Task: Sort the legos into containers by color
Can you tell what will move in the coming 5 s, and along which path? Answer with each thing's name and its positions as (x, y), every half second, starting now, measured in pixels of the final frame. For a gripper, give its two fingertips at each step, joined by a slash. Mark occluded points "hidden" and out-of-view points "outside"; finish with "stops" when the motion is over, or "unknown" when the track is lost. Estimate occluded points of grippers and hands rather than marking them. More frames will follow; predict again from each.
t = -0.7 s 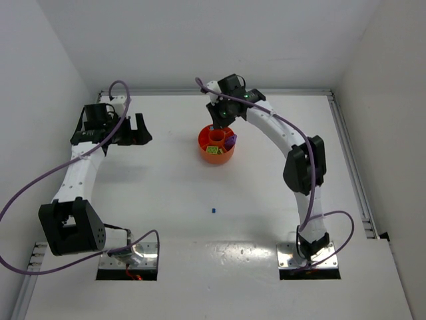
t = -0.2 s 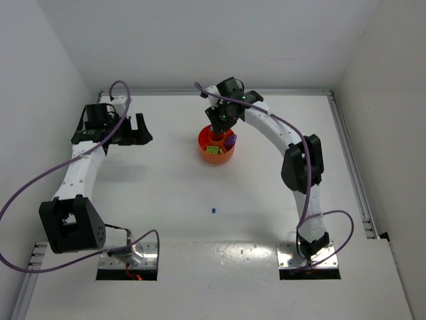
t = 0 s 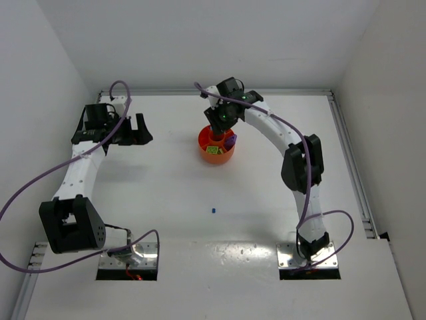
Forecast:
small dark blue lego: (214, 211) (214, 211) (214, 211) (214, 211) hidden hidden hidden hidden hidden (215, 123) (216, 125)
robot's right gripper: (215, 133)/(222, 128) (218, 133)/(219, 133) (217, 142)/(219, 139) (221, 200)/(222, 191) (216, 215)/(219, 203) (210, 213)/(213, 202) (211, 211)/(212, 206) (212, 211)/(212, 209) (205, 204)/(206, 202) (193, 141)/(195, 139) (214, 124)/(215, 123)

